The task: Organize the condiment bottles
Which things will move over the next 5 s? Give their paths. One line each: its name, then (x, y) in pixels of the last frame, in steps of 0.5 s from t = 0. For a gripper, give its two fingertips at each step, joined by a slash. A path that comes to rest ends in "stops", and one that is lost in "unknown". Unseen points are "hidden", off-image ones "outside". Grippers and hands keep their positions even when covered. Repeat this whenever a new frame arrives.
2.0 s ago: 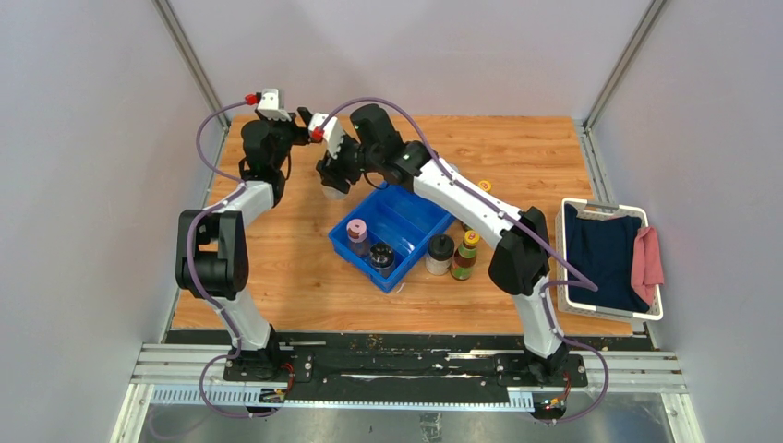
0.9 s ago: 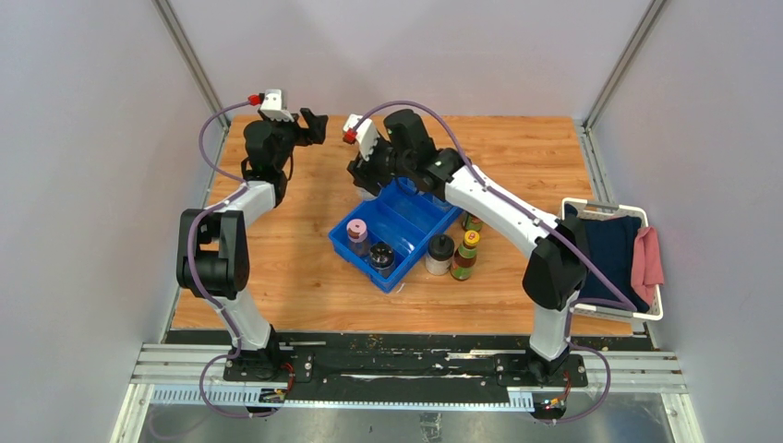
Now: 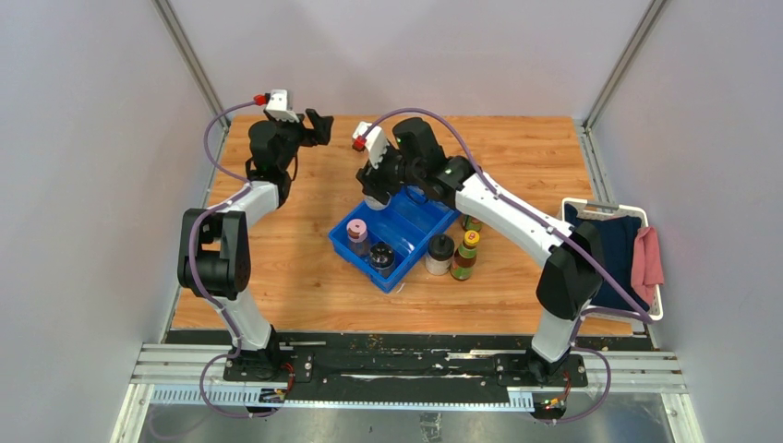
black-lidded white shaker jar: (377, 192) (379, 200) (383, 210) (380, 214) (378, 215) (381, 215) (383, 217) (383, 221) (380, 218) stops
robot's right gripper: (364, 190)/(375, 169) (367, 197)/(378, 177) (369, 206)/(381, 187) (368, 211)/(380, 192) (366, 212)/(377, 193) (368, 210)/(379, 192) (371, 212)/(382, 194) (371, 218)/(382, 201) (367, 214)/(377, 197) stops

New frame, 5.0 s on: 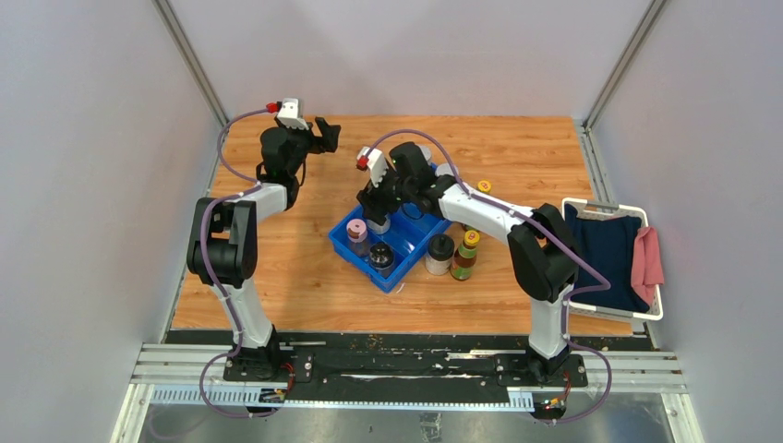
robot's left gripper: (314, 123)/(340, 126) (314, 124)/(340, 126) (332, 119)/(358, 124) (378, 106)/(403, 121) (411, 115)/(432, 138) (430, 123)/(447, 151) (441, 135)/(456, 164) (460, 144)/(471, 176) (470, 161)/(478, 194) (476, 176)/(483, 207) (482, 173)/(490, 203)
robot's right gripper: (363, 215)/(377, 193) (362, 207)/(378, 182) (368, 145)/(399, 124) (415, 97)/(459, 89) (431, 89)/(477, 84) (439, 86)/(488, 82) (447, 85)/(496, 82) (456, 92)/(504, 91) (502, 96)/(548, 102) (534, 98)/(578, 110) (540, 97)/(582, 110)

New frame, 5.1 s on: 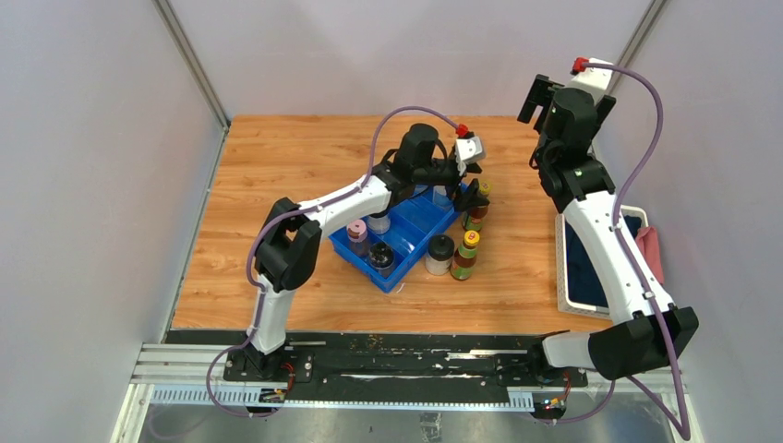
yellow-capped sauce bottle: (476, 208) (476, 208) (476, 208) (476, 208) (476, 208) (477, 208) (478, 207) (479, 206) (480, 204) (480, 191) (462, 183)
robot's left gripper: (482, 173)/(490, 204) (485, 178)/(493, 208) (485, 180)/(494, 206) (484, 181)/(493, 202) (487, 186)/(491, 196) (488, 187)/(492, 197) (490, 188)/(494, 198) (489, 189)/(493, 199) (491, 183)/(495, 193) (493, 167)/(497, 178) (482, 146)/(488, 158)

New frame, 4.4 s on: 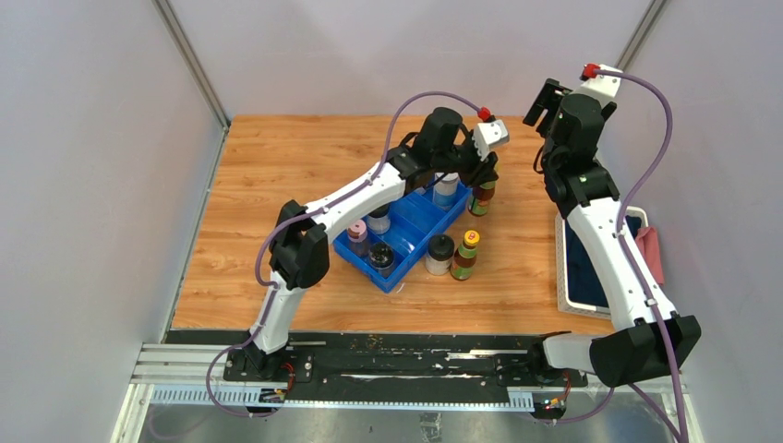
yellow-capped sauce bottle: (483, 192) (466, 185) (448, 177) (423, 172) (412, 168) (407, 167) (403, 175) (404, 186) (416, 209) stops
robot's left gripper: (494, 168)/(499, 178) (484, 152)/(490, 163) (457, 142)/(465, 153) (428, 140)/(437, 150) (415, 135)/(424, 144) (410, 129)/(419, 137) (404, 149)/(413, 156) (403, 146)/(412, 153) (402, 142)/(412, 149) (405, 143)/(414, 150) (399, 133)/(418, 144)
robot's right gripper: (544, 100)/(578, 114) (550, 100)/(585, 114) (553, 101)/(588, 115) (547, 103)/(581, 116) (543, 104)/(577, 116) (539, 106)/(572, 117) (537, 108)/(570, 120) (536, 108)/(569, 120) (533, 111)/(566, 122) (509, 116)/(539, 122) (457, 155)/(485, 151)

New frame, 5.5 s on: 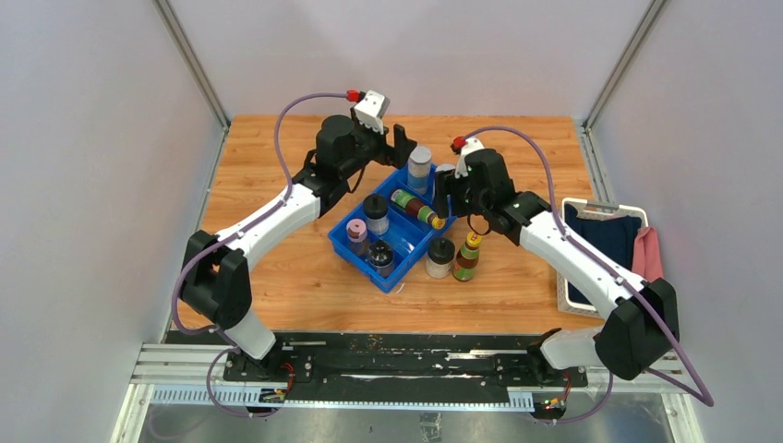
yellow-capped sauce bottle: (417, 209) (417, 209) (417, 209) (417, 209) (417, 209) (416, 208) (414, 205) (410, 201) (405, 196) (400, 191) (395, 187)
robot's left gripper: (388, 129)/(416, 142) (366, 120)/(399, 125) (352, 108)/(386, 108) (349, 109)/(383, 108) (348, 110)/(382, 109) (348, 110)/(382, 109) (349, 110)/(382, 109) (344, 108)/(377, 105) (335, 102)/(369, 98) (328, 101)/(362, 96) (316, 97)/(349, 89)
robot's right gripper: (434, 203)/(458, 196) (427, 211)/(449, 205) (426, 219)/(448, 213) (425, 226)/(446, 220) (429, 228)/(441, 224) (430, 228)/(441, 225) (427, 220)/(438, 217) (421, 212)/(432, 209) (415, 202)/(425, 199) (403, 189)/(414, 185) (393, 177)/(404, 173)

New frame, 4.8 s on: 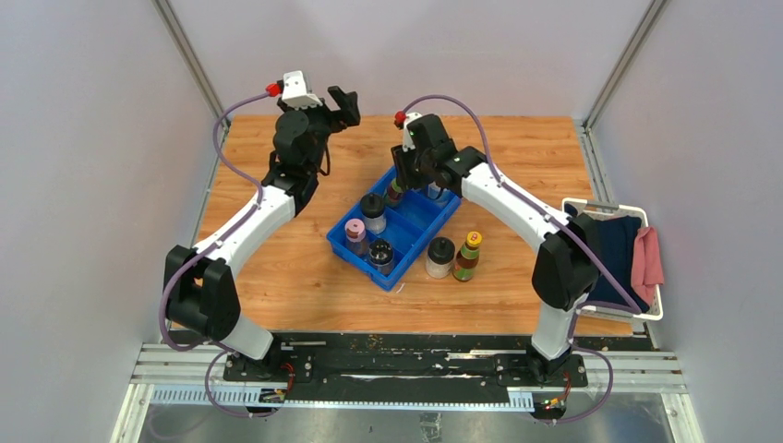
robot's left gripper: (321, 98)/(354, 92) (310, 98)/(342, 90) (306, 99)/(338, 90) (306, 99)/(338, 90) (306, 99)/(338, 90) (308, 101)/(341, 92) (332, 122)/(364, 118) (350, 140)/(384, 142) (356, 144)/(391, 147) stops
robot's right gripper: (398, 183)/(408, 178) (388, 170)/(398, 166) (384, 168)/(395, 163) (382, 170)/(395, 164) (377, 163)/(393, 154) (400, 147)/(419, 138) (453, 203)/(477, 192) (468, 249)/(493, 239) (463, 257)/(489, 248) (460, 255)/(485, 247) (459, 250)/(483, 242)

